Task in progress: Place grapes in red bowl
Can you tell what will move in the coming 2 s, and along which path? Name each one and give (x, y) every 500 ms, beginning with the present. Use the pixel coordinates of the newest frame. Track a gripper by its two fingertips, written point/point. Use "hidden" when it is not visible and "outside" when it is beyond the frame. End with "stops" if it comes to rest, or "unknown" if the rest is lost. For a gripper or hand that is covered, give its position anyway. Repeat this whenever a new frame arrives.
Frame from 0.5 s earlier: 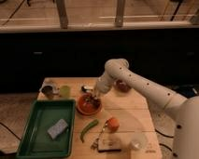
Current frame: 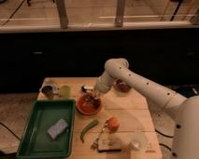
bunch of dark grapes: (92, 101) (90, 104) stops
robot gripper: (91, 97)/(95, 100) (87, 92)/(100, 103) (85, 88)/(104, 104) stops

